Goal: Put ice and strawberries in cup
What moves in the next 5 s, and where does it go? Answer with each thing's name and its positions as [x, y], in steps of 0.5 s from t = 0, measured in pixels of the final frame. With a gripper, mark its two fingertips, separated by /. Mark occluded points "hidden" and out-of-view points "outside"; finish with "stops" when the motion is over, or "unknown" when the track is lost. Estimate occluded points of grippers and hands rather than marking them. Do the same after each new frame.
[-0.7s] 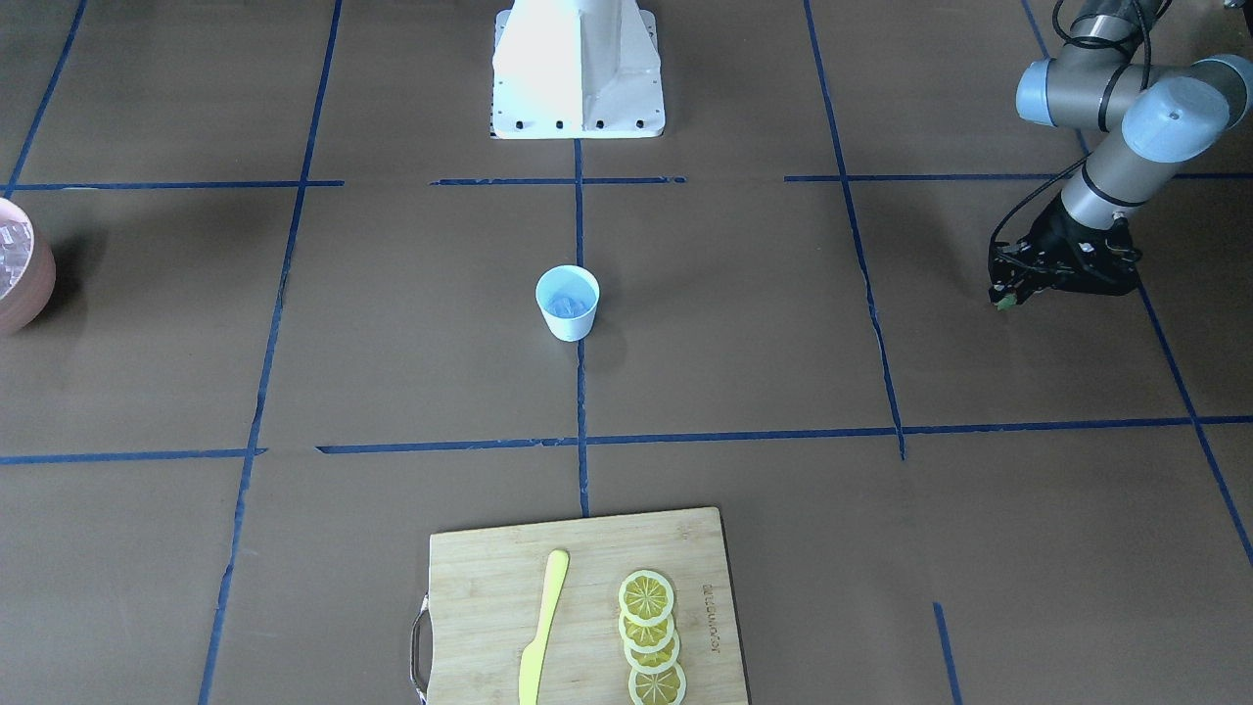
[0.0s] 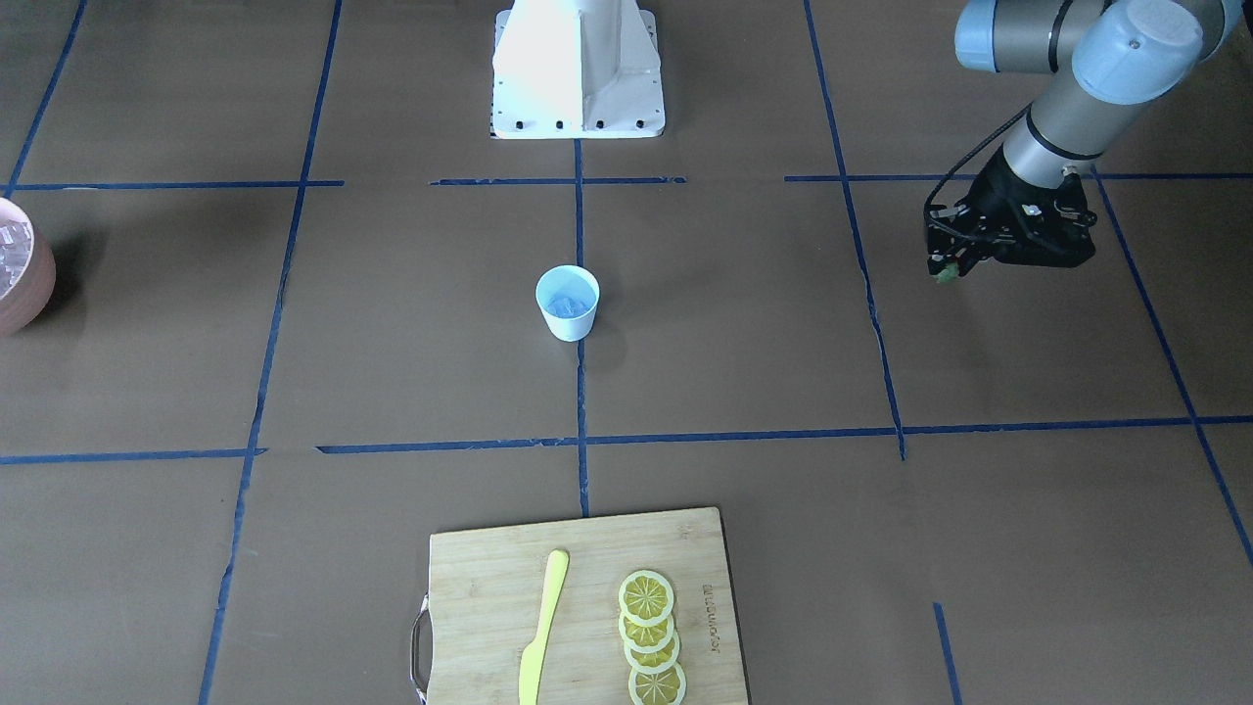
small red strawberry: [948, 270] [820, 261] [712, 256] [647, 259] [581, 262] [575, 293] [578, 304] stops
black gripper: [936, 268]/[963, 270] [807, 260]/[834, 261] [699, 256]/[726, 256] [633, 259]/[661, 259] [568, 262]/[595, 262] [543, 262]/[594, 258] [672, 264]/[740, 267] [861, 266]/[942, 282] [1010, 268]/[1102, 294] outside outside

